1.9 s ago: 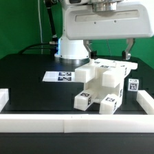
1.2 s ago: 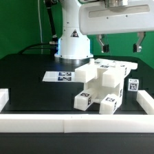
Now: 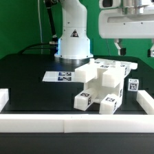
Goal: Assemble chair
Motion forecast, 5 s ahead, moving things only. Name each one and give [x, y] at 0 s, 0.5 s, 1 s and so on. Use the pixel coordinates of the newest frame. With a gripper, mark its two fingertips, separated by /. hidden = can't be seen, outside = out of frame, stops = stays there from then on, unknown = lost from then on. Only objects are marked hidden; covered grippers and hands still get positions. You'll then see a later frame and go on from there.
white chair assembly: [103, 83] [103, 83] [103, 83] [103, 83] [103, 83] [102, 84] [100, 84] [95, 85] [89, 86] [84, 86] [83, 86]
gripper: [126, 55]/[149, 57] [135, 60]/outside [136, 67]/outside [141, 77]/outside [144, 77]/outside [132, 74]/outside [124, 75]/[147, 80] [115, 78]/[138, 83] [111, 80]/[135, 85] [109, 81]/[133, 85] [119, 74]/[143, 78]

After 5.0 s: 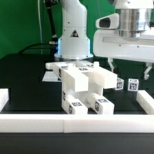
white tagged cube nut: [119, 84] [119, 84] [119, 84] [119, 84] [119, 84] [119, 84] [119, 84] [118, 84] [117, 84] [116, 84] [115, 83]
gripper: [119, 74]/[143, 78] [122, 74]/[146, 77] [128, 75]/[151, 78] [130, 76]/[153, 78] [130, 76]/[153, 77] [129, 78]/[152, 80] [130, 82]/[153, 83] [127, 86]/[149, 87] [124, 86]/[145, 88] [123, 86]/[145, 88] [129, 86]/[139, 87]

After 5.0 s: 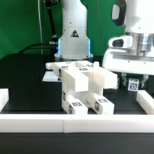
white tagged cube nut: [134, 85] [135, 80] [137, 72] [137, 62] [134, 59] [120, 50] [106, 49] [104, 49] [102, 51] [102, 54] [100, 56]
gripper: [129, 86]/[139, 87] [131, 83]/[141, 84] [133, 72]/[144, 72] [131, 63]/[143, 64] [130, 62]/[142, 63] [114, 52]/[127, 52] [101, 51]/[114, 51] [98, 51]/[110, 51] [96, 52]/[108, 52] [96, 56]/[108, 56] [93, 58]/[105, 59]

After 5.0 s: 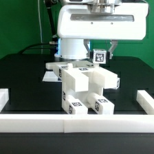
white chair assembly: [83, 86] [83, 86] [83, 86] [82, 87] [82, 87] [82, 87] [83, 87] [85, 87] [86, 87] stops
white tagged cube nut: [100, 56] [98, 57] [97, 59] [96, 59] [96, 60] [96, 60] [96, 59] [97, 59] [99, 60] [100, 60] [100, 60]
gripper: [93, 58]/[105, 59] [92, 59]/[104, 59] [91, 60]/[103, 60] [89, 62]/[101, 62] [89, 62]/[101, 62] [89, 62]/[101, 62] [90, 62]/[101, 63] [92, 62]/[102, 63] [95, 62]/[102, 64] [91, 61]/[112, 63] [88, 59]/[115, 59]

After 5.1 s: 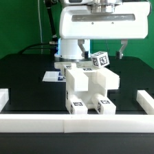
white tagged cube nut: [100, 60] [100, 60] [101, 60] [102, 61] [103, 61] [104, 61] [104, 61] [104, 61] [104, 61] [104, 61] [105, 62]
gripper: [89, 58]/[116, 59] [88, 58]/[113, 58] [94, 58]/[107, 58] [95, 58]/[107, 58] [99, 59]/[110, 60] [101, 59]/[109, 60] [99, 59]/[112, 61] [93, 60]/[118, 60] [92, 60]/[119, 59] [93, 60]/[114, 59] [98, 59]/[110, 59]

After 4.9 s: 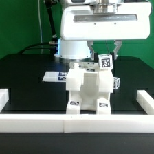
gripper: [98, 60]/[110, 59] [99, 60]/[111, 60] [102, 60]/[111, 61] [98, 60]/[117, 61] [93, 60]/[120, 61] [91, 61]/[118, 61] [95, 61]/[113, 61] [98, 61]/[110, 61] [101, 61]/[113, 62] [104, 61]/[113, 62] [97, 60]/[122, 61]

